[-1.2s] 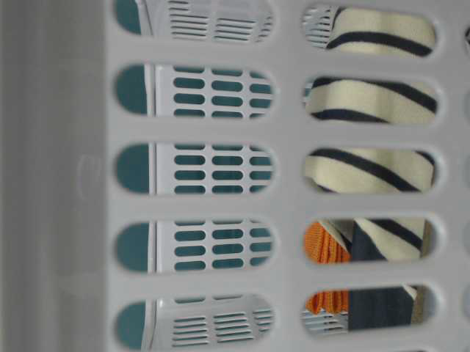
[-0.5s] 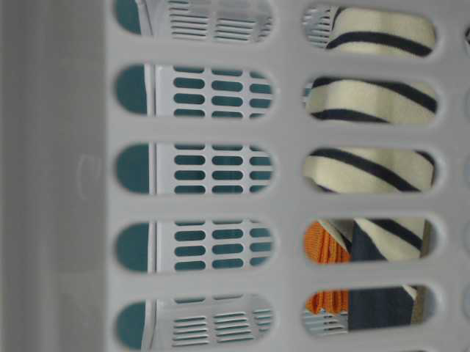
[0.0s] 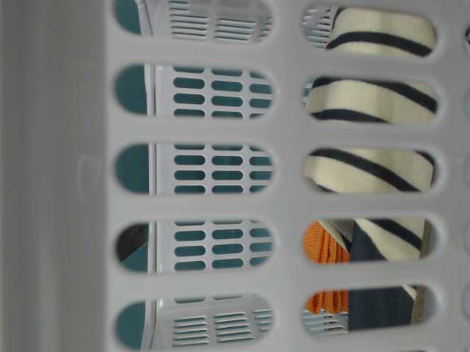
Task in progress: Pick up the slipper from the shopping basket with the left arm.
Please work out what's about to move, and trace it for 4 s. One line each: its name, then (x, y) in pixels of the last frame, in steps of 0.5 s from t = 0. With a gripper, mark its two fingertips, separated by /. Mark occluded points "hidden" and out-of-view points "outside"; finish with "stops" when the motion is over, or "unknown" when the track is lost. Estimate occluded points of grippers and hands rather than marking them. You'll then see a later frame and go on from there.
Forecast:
striped slipper: (377, 175) (378, 175) (381, 176) (369, 175) (275, 172) (120, 186) (119, 182) stops
black robot gripper: (153, 209)/(163, 219) (238, 152)/(221, 156) (362, 155)/(334, 158) (348, 157)/(338, 161) (218, 156)/(213, 160) (72, 165)/(68, 169) (71, 162)/(67, 167) stops

